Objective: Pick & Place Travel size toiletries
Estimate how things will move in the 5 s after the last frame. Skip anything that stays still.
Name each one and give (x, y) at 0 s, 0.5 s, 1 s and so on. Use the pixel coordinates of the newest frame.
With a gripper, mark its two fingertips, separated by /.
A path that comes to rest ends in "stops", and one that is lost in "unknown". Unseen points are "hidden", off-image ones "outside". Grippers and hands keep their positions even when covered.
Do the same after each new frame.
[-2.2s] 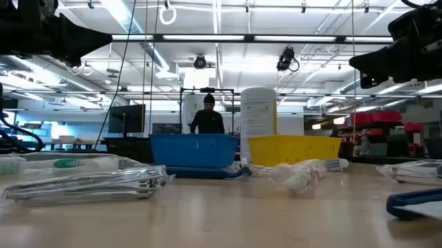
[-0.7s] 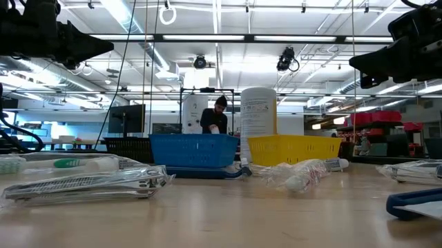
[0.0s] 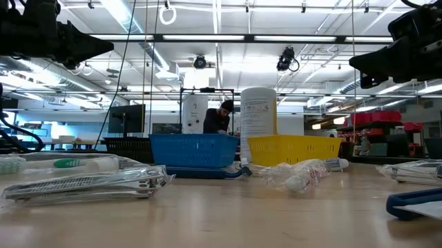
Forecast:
wrapped green and white toothbrush: (55, 164) (55, 164) (55, 164) (55, 164) (55, 164) (55, 164) (55, 164) (55, 164) (55, 164) (53, 164) (69, 149)
robot's left gripper: (114, 48)/(114, 47) (114, 48)/(114, 47) (114, 46)/(114, 46) (114, 45)/(113, 43) (114, 56)/(113, 50) (115, 48)/(113, 38) (123, 66)/(122, 57) (112, 120)/(110, 113) (89, 157)/(87, 151) (84, 171)/(81, 170) (100, 153)/(99, 152)
robot's right gripper: (351, 64)/(351, 64) (351, 64)/(351, 64) (351, 64)/(351, 64) (351, 64)/(351, 64) (352, 42)/(352, 42) (335, 62)/(335, 62) (335, 56)/(335, 56) (331, 69)/(332, 70) (326, 84)/(328, 88) (321, 89)/(323, 93) (320, 98)/(323, 101)

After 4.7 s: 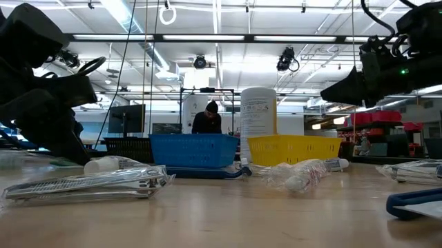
wrapped green and white toothbrush: (52, 163) (81, 139) (105, 136) (129, 133) (160, 134) (173, 138) (181, 143) stops
blue disposable razor: (202, 172) (202, 172) (202, 172) (202, 172) (202, 172) (202, 172) (202, 172) (202, 172) (202, 172) (202, 172) (181, 147)
robot's left gripper: (86, 168)/(84, 168) (123, 129)/(123, 129) (152, 98)/(152, 98) (174, 105)/(174, 105) (173, 130)/(173, 130) (168, 135)/(167, 136) (173, 120)/(171, 126) (177, 93)/(170, 88) (150, 88)/(125, 79) (133, 139)/(80, 147) (138, 176)/(89, 183)

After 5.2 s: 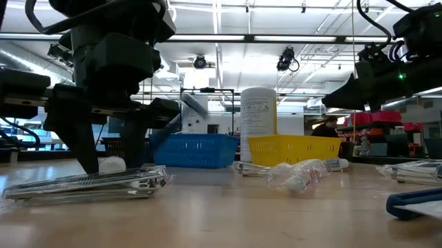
small white toothpaste tube: (110, 166) (119, 164) hidden hidden hidden hidden hidden hidden hidden hidden hidden
blue disposable razor: (168, 131) (193, 170) (195, 170) (196, 169) (198, 169) (198, 169) (198, 169) (198, 169) (198, 169) (199, 167) (205, 158)
wrapped metal nail clipper: (257, 169) (260, 169) (264, 169) (267, 169) stops
robot's left gripper: (128, 179)/(92, 183) (131, 171)/(115, 173) (192, 108)/(186, 111) (198, 114)/(196, 114) (199, 114)/(196, 113) (177, 50)/(177, 48) (140, 14)/(139, 10) (144, 23)/(143, 21) (155, 44)/(153, 43) (155, 44)/(154, 44) (156, 42)/(153, 40)
robot's right gripper: (321, 102)/(325, 105) (321, 102)/(325, 105) (321, 102)/(325, 105) (322, 102)/(325, 105) (322, 102)/(326, 105) (319, 95)/(322, 98) (309, 73)/(310, 79) (278, 59)/(279, 65) (231, 57)/(230, 67) (197, 101)/(194, 112) (207, 171)/(207, 170)

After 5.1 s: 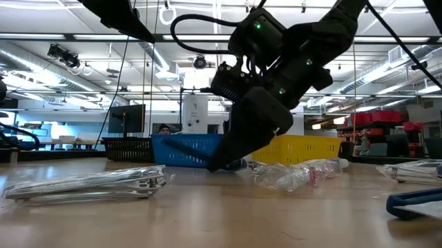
blue disposable razor: (206, 156) (232, 139) (259, 122) (280, 108) hidden hidden hidden hidden hidden hidden hidden
robot's right gripper: (213, 175)/(211, 173) (212, 174)/(212, 173) (224, 114)/(223, 114) (287, 122)/(286, 122) (296, 139)/(294, 137) (260, 94)/(260, 103) (292, 134)/(294, 142) (277, 159)/(285, 164) (267, 158)/(276, 162) (265, 168)/(276, 170) (268, 179)/(272, 180)

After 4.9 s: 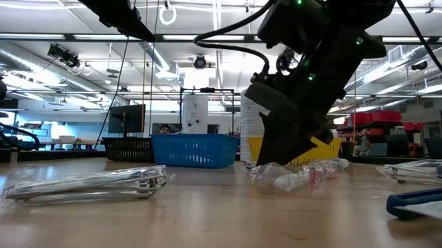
wrapped metal nail clipper: (265, 168) (275, 134) (297, 78) (326, 121) hidden hidden hidden hidden hidden hidden hidden
robot's right gripper: (267, 181)/(274, 181) (264, 140)/(266, 142) (295, 81)/(297, 81) (323, 120)/(326, 118) (320, 139)/(327, 137) (263, 99)/(268, 105) (257, 83)/(260, 92) (252, 101)/(256, 109) (253, 112)/(256, 118) (264, 108)/(261, 116) (298, 132)/(285, 138)

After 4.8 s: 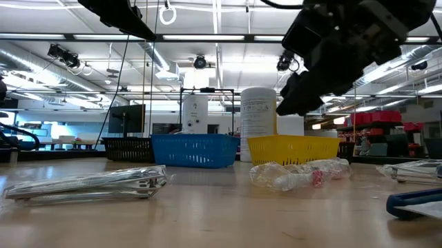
wrapped red and white toothbrush: (303, 174) (303, 174) (309, 176) (270, 137) (229, 89) (224, 99) (224, 99) (223, 100) (214, 99) (191, 97) (169, 96)
robot's left gripper: (156, 39)/(152, 37) (156, 39)/(152, 37) (163, 28)/(160, 26) (173, 9)/(172, 4) (187, 37)/(184, 31) (201, 92)/(196, 87) (205, 88)/(202, 85) (204, 87)/(203, 86) (199, 86)/(199, 85) (155, 73)/(156, 73) (158, 91)/(158, 91)
robot's right gripper: (290, 104)/(278, 115) (308, 151)/(292, 154) (327, 178)/(309, 177) (300, 182)/(296, 181) (220, 87)/(221, 87) (220, 100)/(221, 100) (220, 99)/(220, 99) (219, 96)/(219, 97) (219, 96)/(222, 98) (228, 70)/(233, 72) (232, 84)/(236, 86)

